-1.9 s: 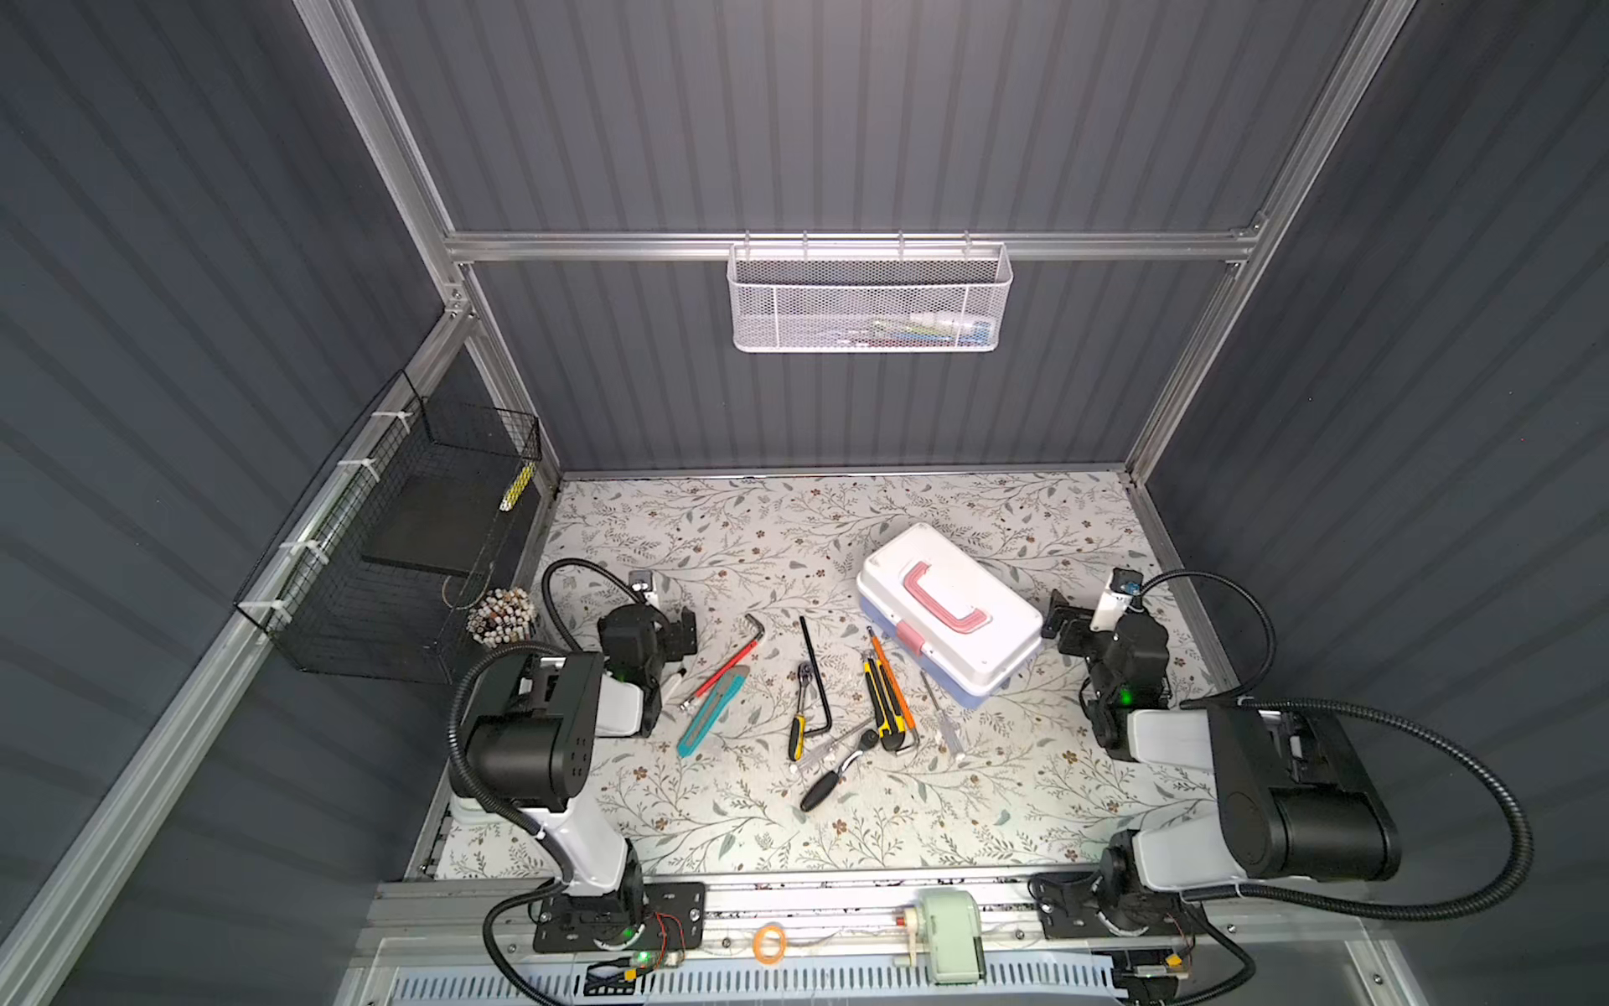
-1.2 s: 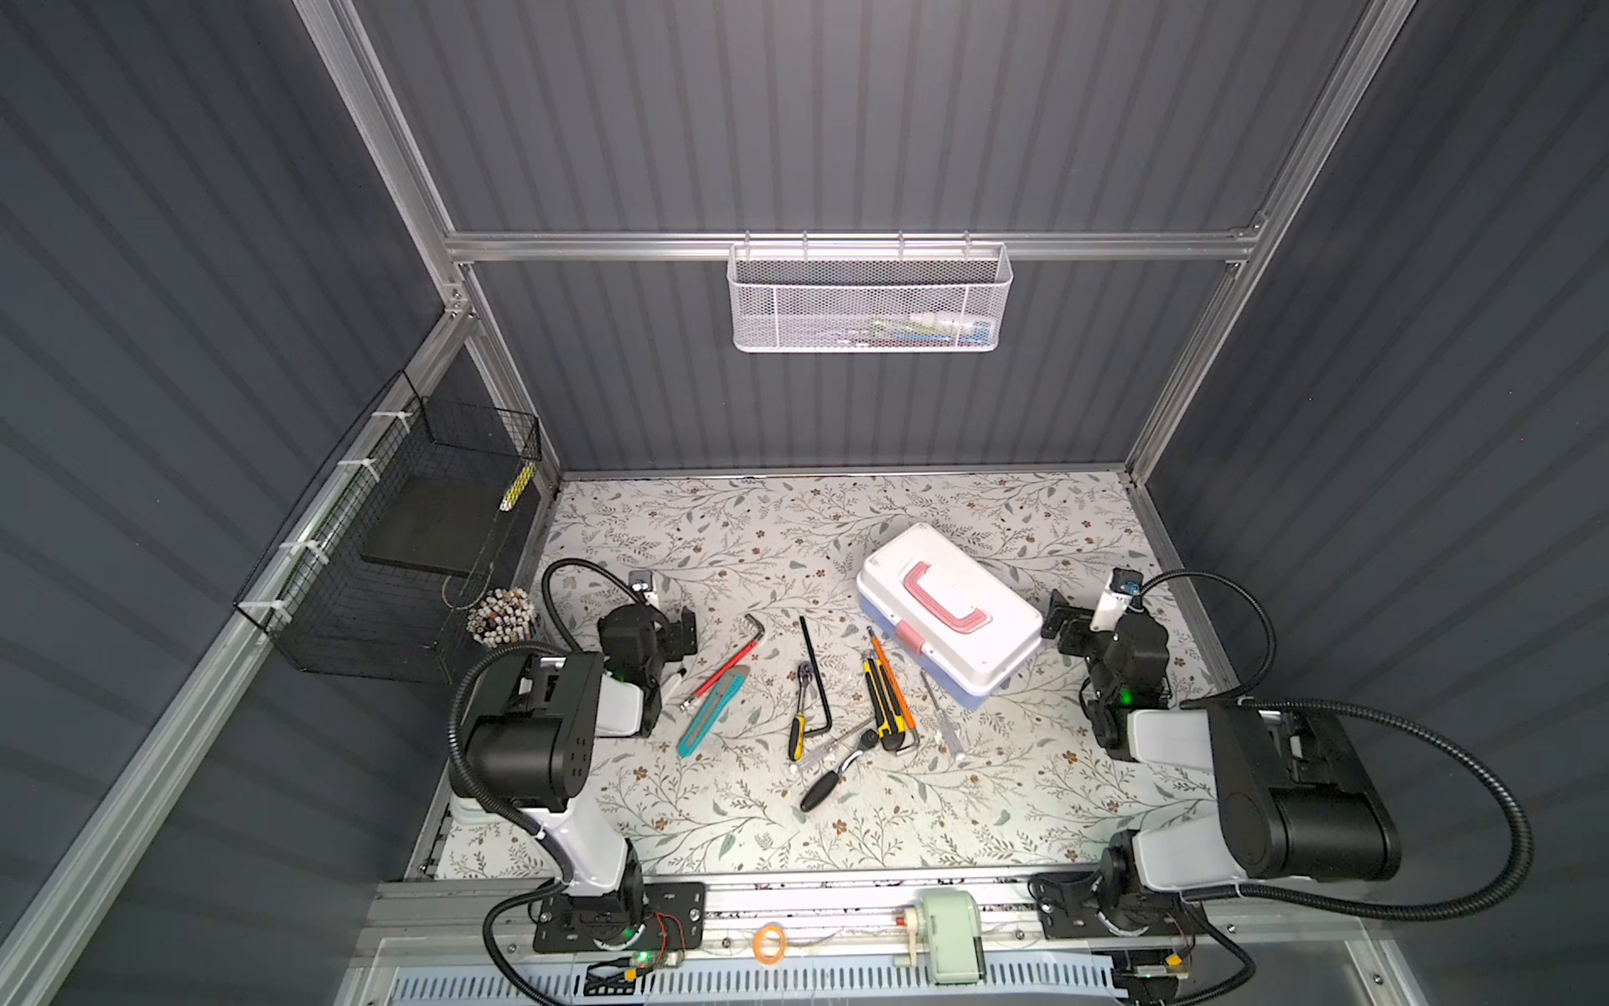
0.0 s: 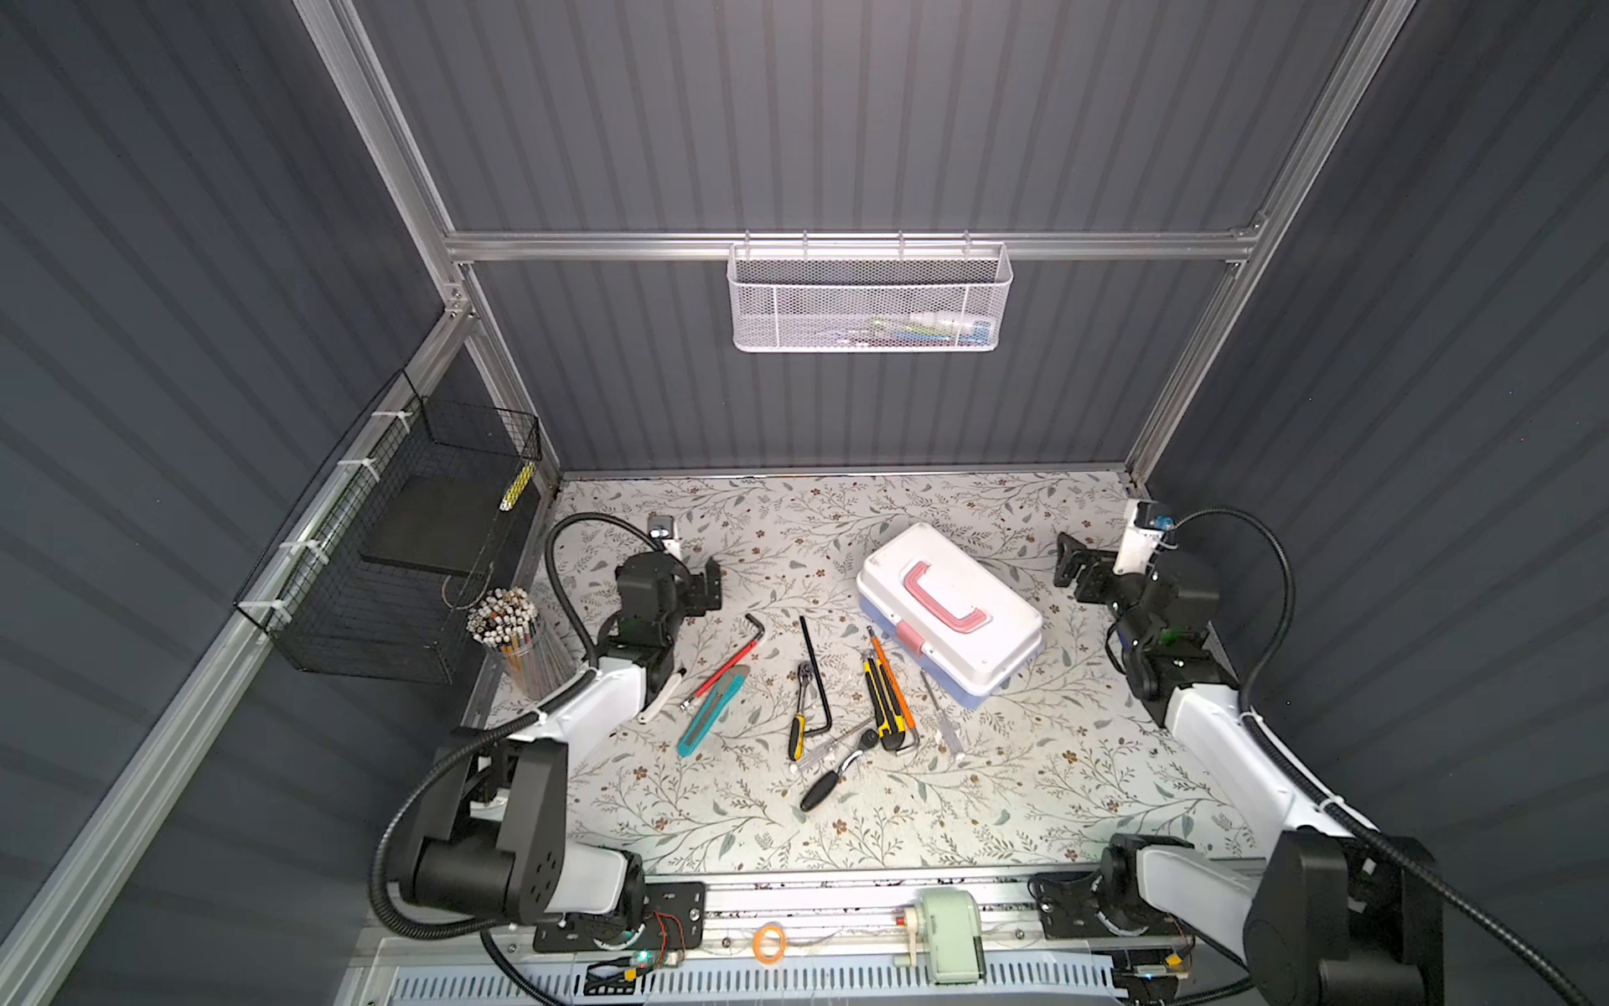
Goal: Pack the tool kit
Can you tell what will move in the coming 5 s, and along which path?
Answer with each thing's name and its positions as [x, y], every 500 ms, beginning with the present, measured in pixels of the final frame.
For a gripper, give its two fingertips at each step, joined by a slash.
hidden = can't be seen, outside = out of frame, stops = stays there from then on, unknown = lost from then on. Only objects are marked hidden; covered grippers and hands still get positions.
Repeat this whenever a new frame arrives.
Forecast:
white and blue toolbox with pink handle: [950, 614] [950, 614] [952, 613] [964, 608] [975, 602] [985, 600] stops
robot's left gripper: [649, 562]/[710, 562] [766, 610]/[825, 633] [828, 629]/[882, 662] [841, 623]/[894, 658] [860, 612]/[910, 649] [862, 605]/[907, 646] [872, 597]/[914, 639] [880, 602]/[913, 644] [892, 606]/[919, 645] stops
robot's right gripper: [1061, 538]/[1123, 543] [966, 574]/[1017, 556] [949, 600]/[995, 576] [950, 593]/[989, 574] [970, 584]/[1010, 570] [990, 582]/[1032, 578] [992, 587]/[1038, 588] stops

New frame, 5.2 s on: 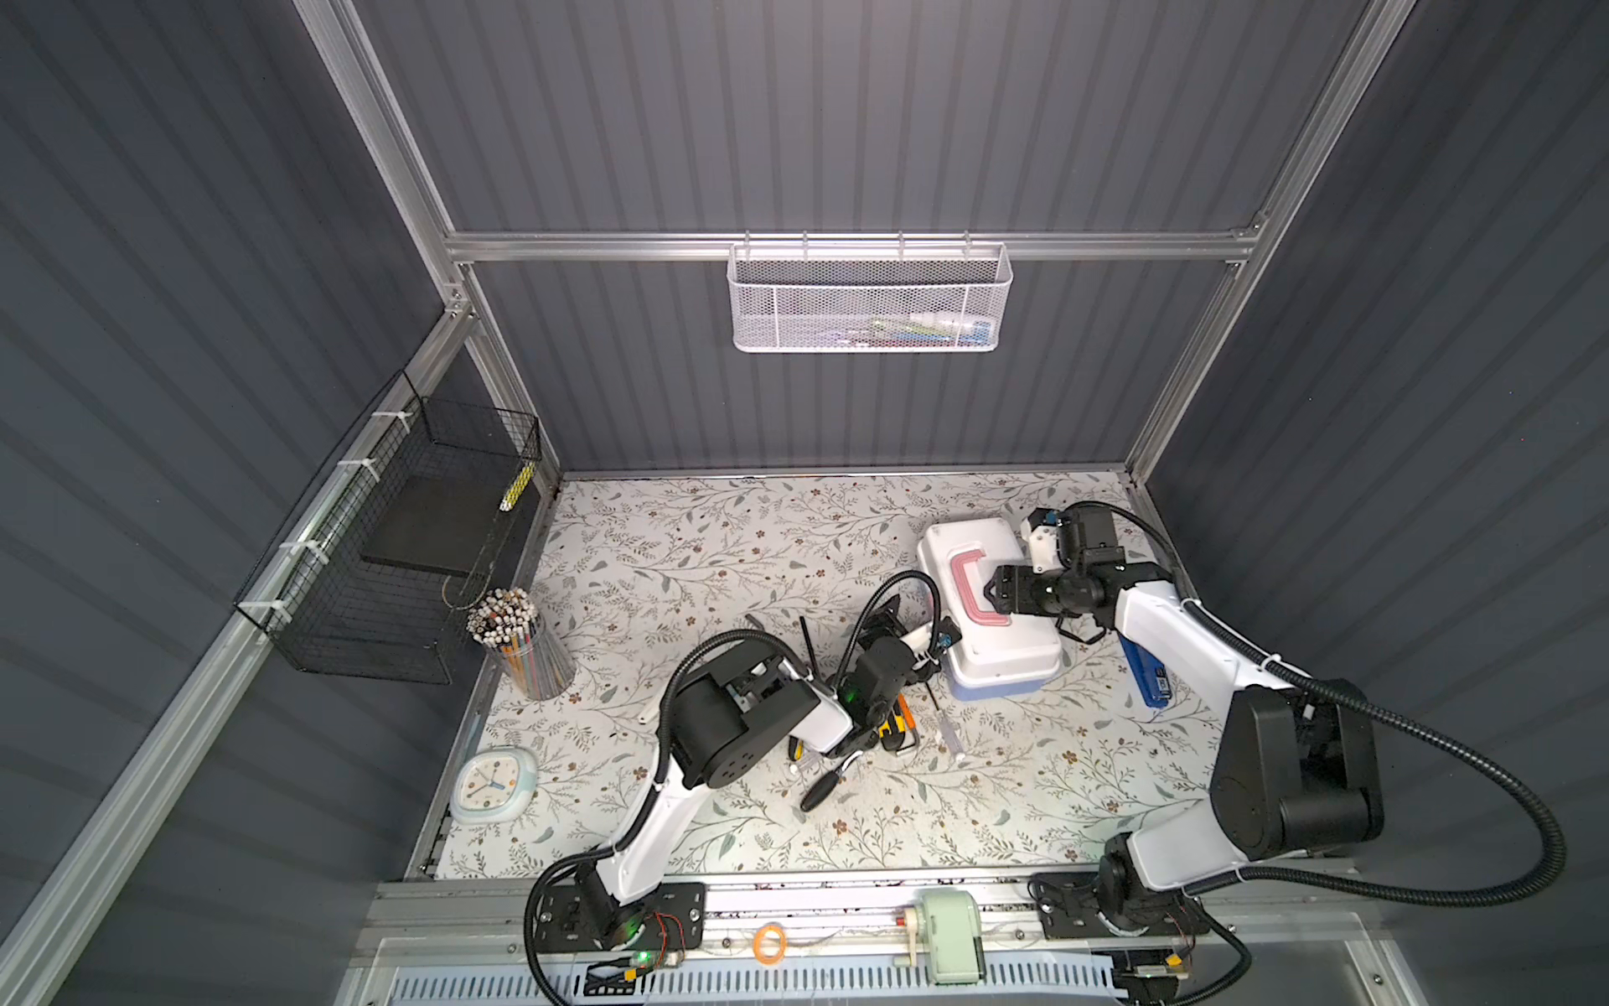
robot's left gripper: [899, 597]/[930, 634] [897, 594]/[931, 629] [897, 586]/[934, 620] [893, 585]/[930, 615] [884, 580]/[925, 607] [879, 583]/[920, 611] [879, 591]/[921, 619] [879, 590]/[922, 617] [872, 585]/[919, 611] stops

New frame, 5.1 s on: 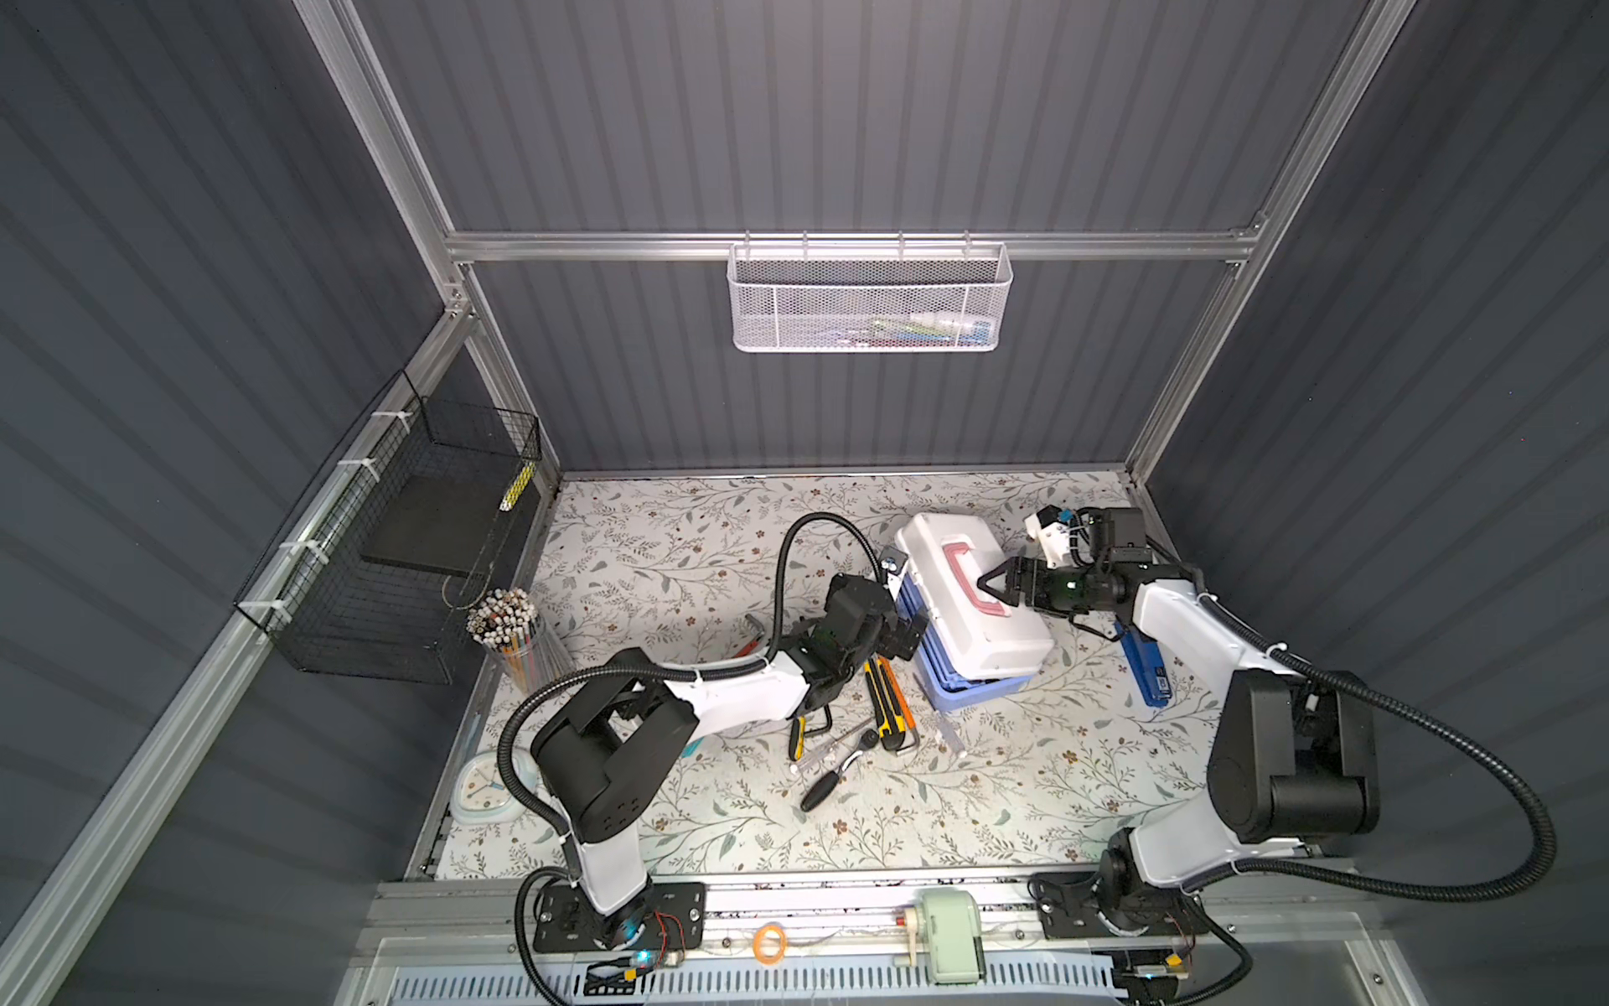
robot's left gripper: [866, 580]/[921, 608] [871, 582]/[924, 603] [891, 577]/[934, 589] [929, 571]/[960, 575] [941, 568]/[964, 567] [951, 567]/[968, 563] [956, 561]/[966, 557] [962, 555]/[969, 552] [969, 541]/[977, 539] [972, 544]/[981, 540] [941, 552]/[959, 547]
robot's right gripper: [980, 585]/[1009, 593] [990, 582]/[1014, 597] [998, 581]/[1016, 600] [998, 580]/[1014, 599] [998, 578]/[1014, 598] [998, 575]/[1013, 597] [999, 574]/[1015, 596] [998, 563]/[1021, 590] [1026, 562]/[1063, 589] [1045, 558]/[1090, 582] [977, 595]/[1024, 606]

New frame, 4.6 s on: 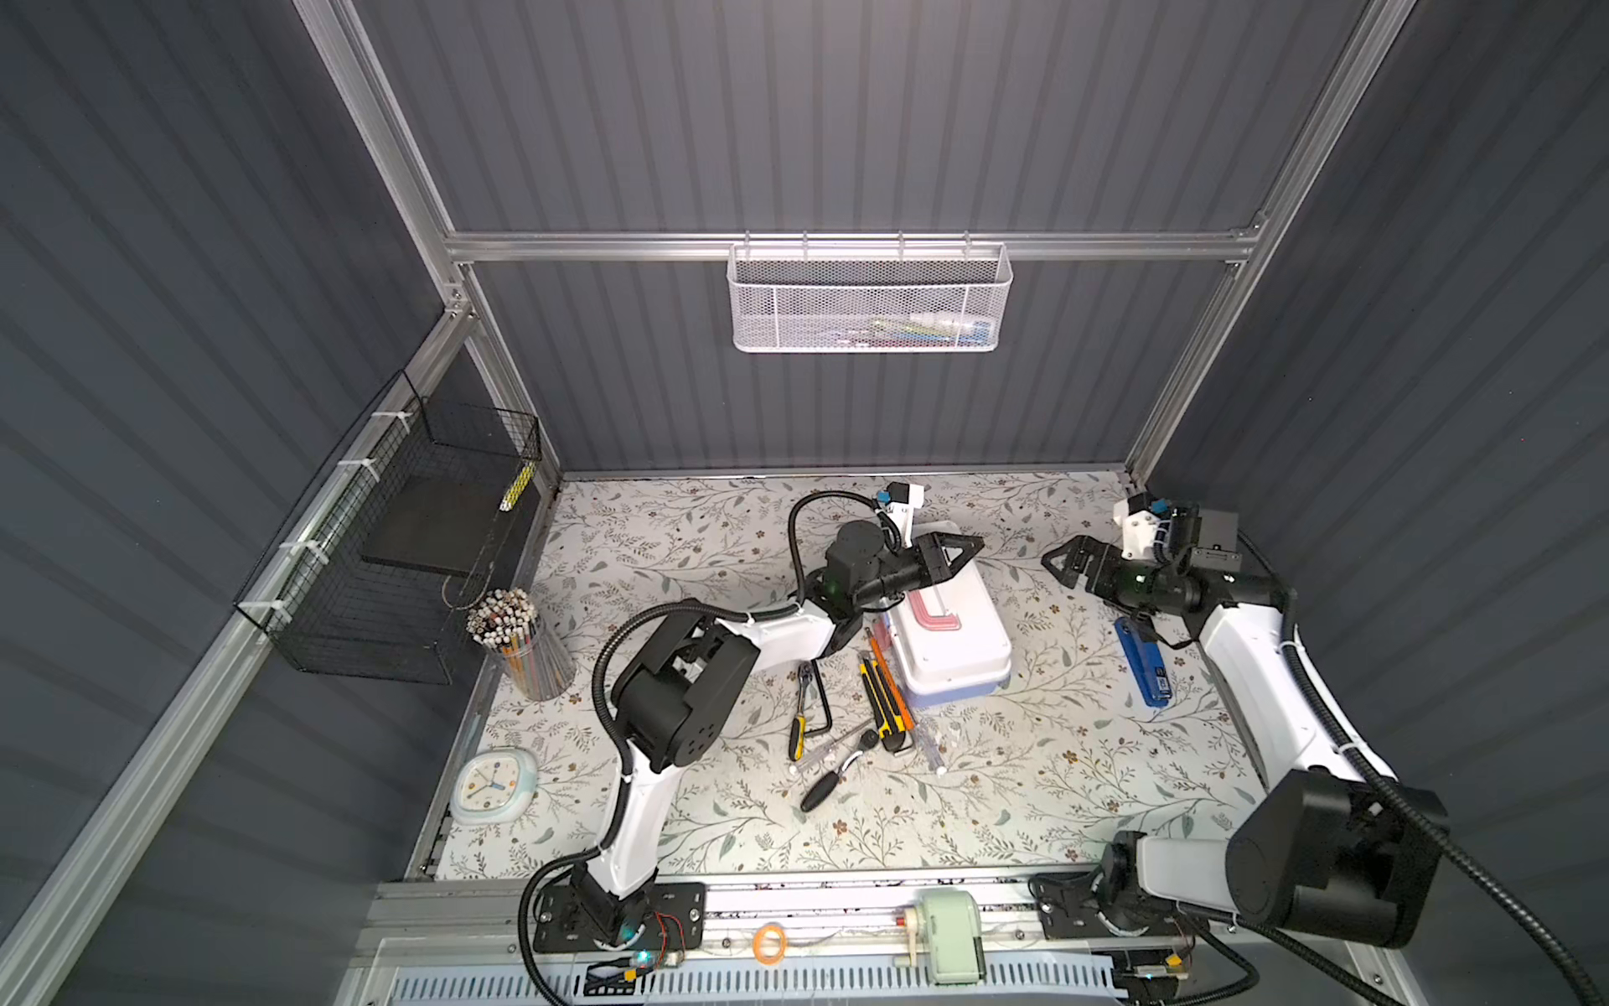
yellow and black utility knife: [880, 704] [880, 704] [880, 704] [880, 704] [879, 704] [869, 708] [867, 709] [858, 713] stops
orange hex key: [890, 687] [890, 687] [890, 687] [890, 687] [889, 687] [879, 691] [877, 692] [868, 697] stops
robot's left gripper: [971, 544]/[981, 541] [929, 548]/[949, 543] [881, 585]/[907, 577] [864, 599]/[892, 590] [867, 601]/[895, 592] [894, 593]/[916, 582] [922, 580]/[937, 569] [937, 561]/[942, 556] [953, 552]/[956, 548] [962, 543]/[965, 539] [967, 541]/[971, 537]
robot's right gripper: [1043, 560]/[1088, 583] [964, 602]/[1012, 612] [938, 593]/[989, 596] [937, 595]/[979, 593] [946, 588]/[982, 593] [956, 582]/[983, 595] [957, 576]/[981, 591] [961, 565]/[990, 585] [987, 567]/[1026, 586] [1027, 559]/[1079, 571] [984, 600]/[1038, 597]

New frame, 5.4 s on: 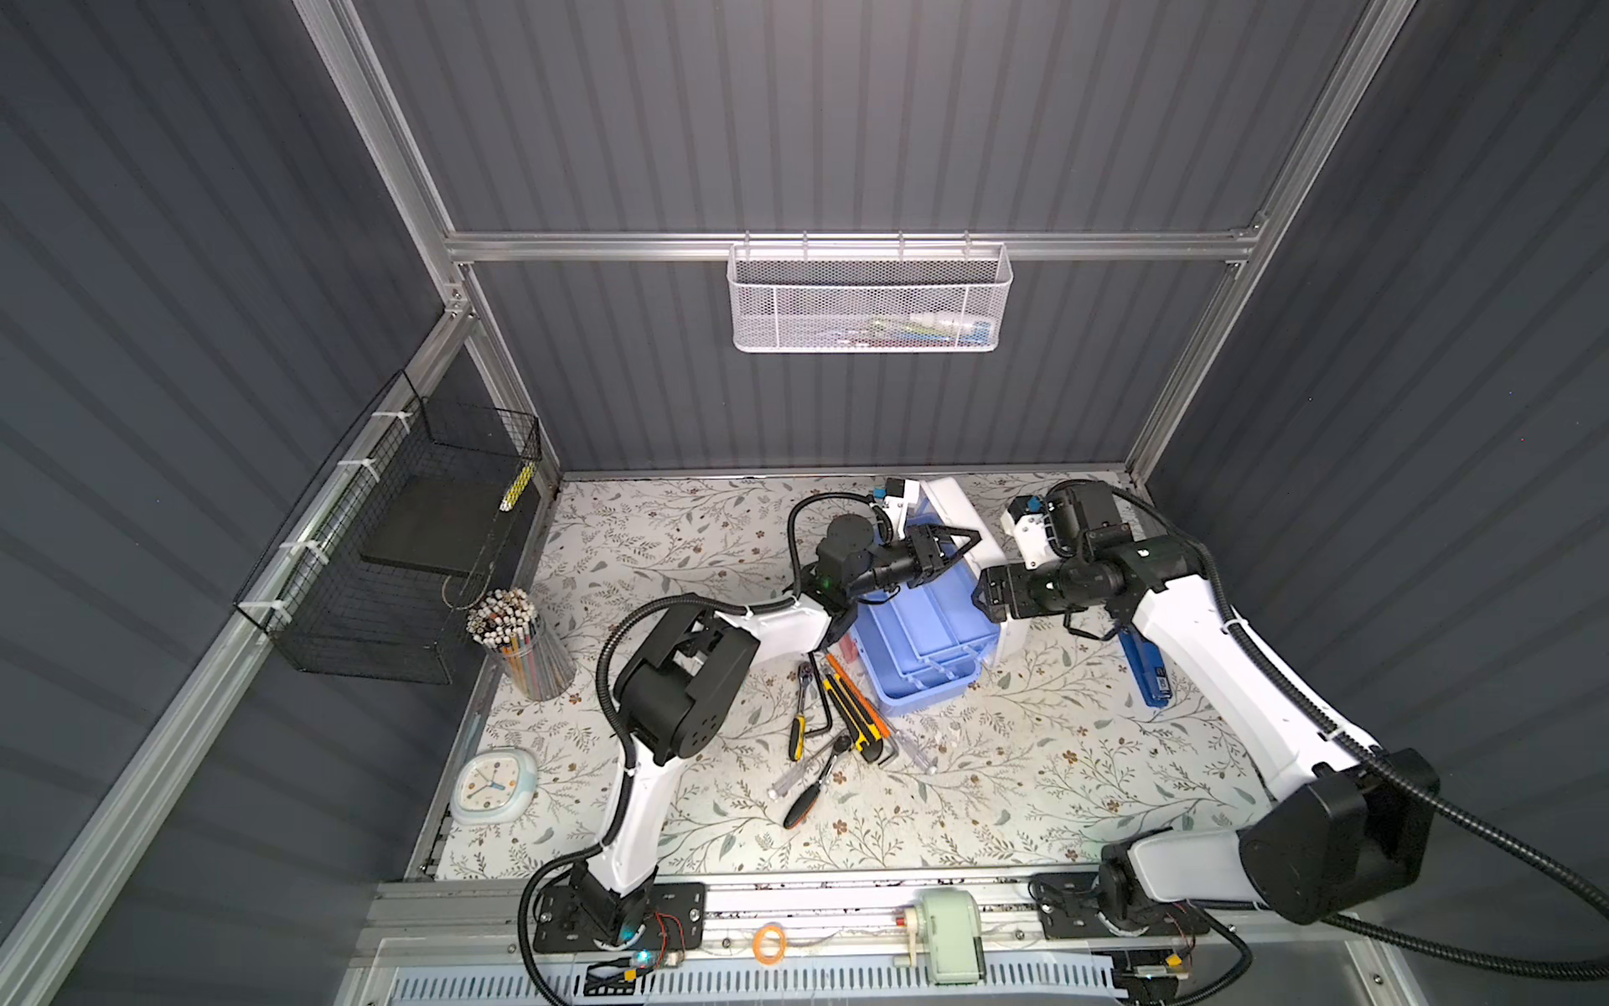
robot's left gripper: [971, 538]/[975, 533] [970, 539]/[980, 529] [925, 534]/[945, 520] [872, 579]/[903, 568] [841, 604]/[877, 596] [845, 611]/[872, 605] [846, 611]/[872, 605] [844, 610]/[871, 604] [846, 612]/[874, 605] [839, 618]/[868, 611] [849, 630]/[878, 624]
robot's right gripper: [974, 598]/[1027, 592] [989, 594]/[1029, 587] [1007, 591]/[1041, 588] [1020, 599]/[1053, 599] [1035, 598]/[1068, 601] [1042, 599]/[1086, 606] [1039, 592]/[1081, 604] [1036, 596]/[1059, 605] [1053, 578]/[1069, 584] [1054, 567]/[1079, 576] [1038, 577]/[1066, 586]

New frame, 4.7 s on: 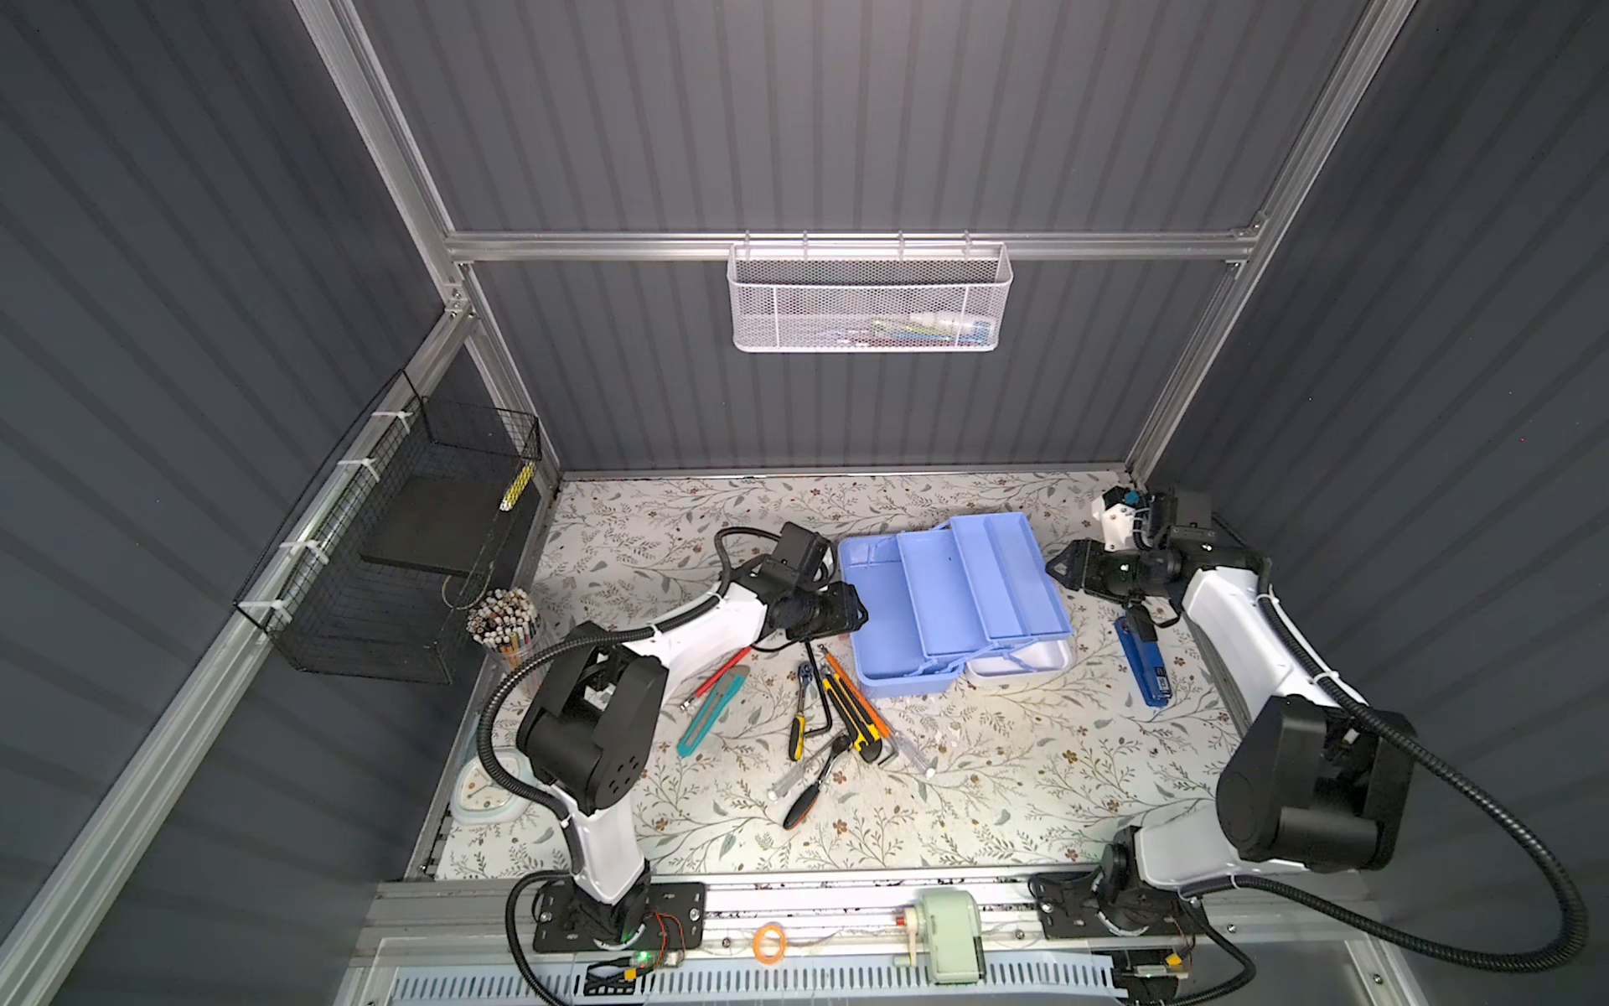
white and blue toolbox with pink handle: [953, 604] [964, 602] [977, 600] [993, 594] stops
clear-handled screwdriver: [902, 739] [902, 739] [902, 739] [902, 739] [902, 739] [902, 739] [902, 739] [901, 729] [923, 649] [1033, 543] [1059, 546]
robot's left gripper: [837, 622]/[866, 615] [855, 640]/[883, 636] [887, 636]/[916, 631] [882, 623]/[922, 617] [835, 608]/[888, 602] [795, 615]/[849, 605] [784, 620]/[840, 611] [770, 623]/[827, 616] [754, 637]/[814, 637] [766, 654]/[827, 670] [758, 666]/[816, 692]
robot's right gripper: [1047, 568]/[1072, 576] [1036, 577]/[1072, 590] [1052, 561]/[1096, 575] [1004, 610]/[1039, 610] [937, 711]/[966, 700] [913, 768]/[935, 755] [914, 766]/[929, 756] [912, 759]/[920, 754] [930, 673]/[939, 670] [1033, 579]/[1041, 578] [1065, 585]/[1073, 583]

